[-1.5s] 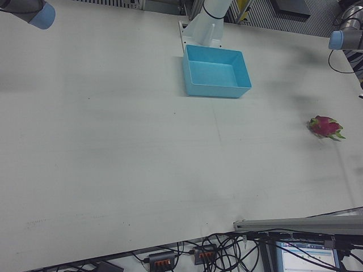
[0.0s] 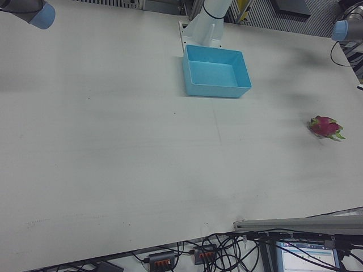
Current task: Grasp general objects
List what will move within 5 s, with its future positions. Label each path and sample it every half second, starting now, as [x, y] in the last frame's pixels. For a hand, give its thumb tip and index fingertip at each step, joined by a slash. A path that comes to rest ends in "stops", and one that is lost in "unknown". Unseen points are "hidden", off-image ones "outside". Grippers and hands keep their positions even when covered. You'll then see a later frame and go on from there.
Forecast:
white five-fingered robot hand: [357, 87]/[362, 110] [352, 91]/[362, 115] [347, 96]/[361, 120] [345, 100]/[345, 127] [339, 104]/[339, 130] [334, 107]/[333, 133] [328, 111]/[327, 136] [325, 113]/[323, 137] [323, 114]/[320, 138] [324, 116]/[320, 138] [325, 118]/[320, 138]

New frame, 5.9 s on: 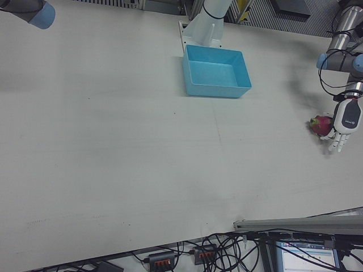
pink dragon fruit: [325, 126] [325, 126] [326, 126] [325, 126] [324, 125] [324, 125] [324, 125] [323, 124] [322, 124] [330, 122] [347, 118]
white five-fingered robot hand: [323, 114]/[320, 138] [323, 114]/[322, 137] [323, 114]/[324, 137] [325, 115]/[325, 136] [327, 115]/[327, 136] [328, 116]/[327, 136] [328, 116]/[327, 138] [327, 115]/[325, 136] [326, 115]/[322, 135] [335, 113]/[330, 132] [352, 108]/[349, 129]

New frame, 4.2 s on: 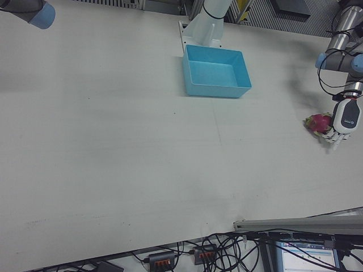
pink dragon fruit: [321, 124] [338, 120] [355, 116] hidden hidden hidden hidden [270, 29] [264, 25] [255, 20] [240, 41]
white five-fingered robot hand: [325, 115]/[320, 134] [343, 111]/[339, 131] [361, 106]/[357, 127] outside outside outside outside [275, 16]/[259, 41] [268, 12]/[252, 36] [259, 7]/[243, 30] [251, 12]/[237, 29]

